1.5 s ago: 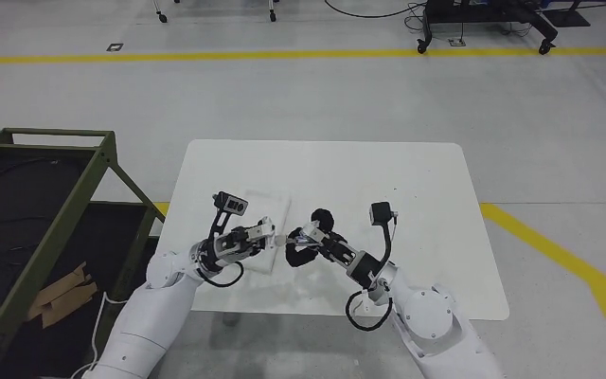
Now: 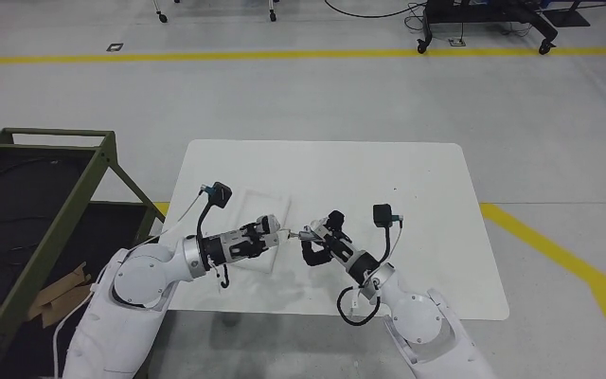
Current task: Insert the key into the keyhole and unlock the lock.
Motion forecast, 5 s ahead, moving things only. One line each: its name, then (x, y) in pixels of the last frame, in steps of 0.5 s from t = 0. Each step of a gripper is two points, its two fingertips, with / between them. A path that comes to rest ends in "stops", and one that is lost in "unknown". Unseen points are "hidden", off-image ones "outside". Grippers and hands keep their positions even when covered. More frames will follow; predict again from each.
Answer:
black chain lock: (322, 239) (322, 238) (321, 240) (315, 248) (311, 253) (311, 253) (310, 254) (309, 255) (309, 259) (313, 260) (316, 260)
small silver key: (288, 234) (290, 234) (290, 236) (284, 242) (278, 248) (277, 251) (276, 253) (278, 256) (277, 259) (281, 245) (287, 235)
robot's left gripper: (279, 228)/(290, 239) (290, 235)/(290, 235) (290, 235)/(290, 235) (287, 244)/(287, 244) (281, 249)/(281, 250) (284, 252)/(285, 253) (285, 254)/(285, 255) (283, 257)/(283, 258) (281, 258)/(282, 259) (227, 207)/(259, 264) (224, 207)/(261, 254)
robot's right gripper: (310, 224)/(311, 224) (311, 223)/(311, 223) (311, 223)/(312, 223) (303, 234)/(304, 234) (298, 238)/(299, 239) (297, 240)/(298, 241) (298, 241)/(299, 242) (299, 241)/(299, 242) (295, 244)/(296, 244) (309, 230)/(310, 231) (308, 227)/(308, 228)

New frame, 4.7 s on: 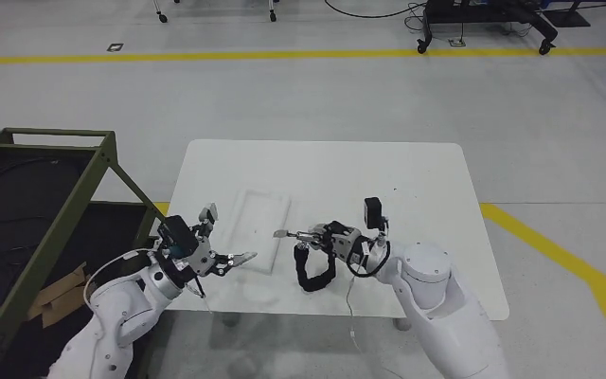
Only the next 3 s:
small silver key: (285, 234) (289, 235) (292, 237) (296, 237) (301, 235) (303, 240) (302, 248)
robot's left gripper: (218, 207)/(257, 258) (247, 218)/(281, 268) (292, 230)/(312, 266) (311, 249)/(311, 250) (271, 222)/(272, 223) (247, 208)/(281, 243) (246, 207)/(281, 244)
robot's right gripper: (307, 227)/(307, 228) (309, 227)/(309, 228) (313, 226)/(313, 228) (316, 227)/(316, 227) (328, 220)/(328, 221) (323, 240)/(323, 241) (329, 204)/(333, 246)

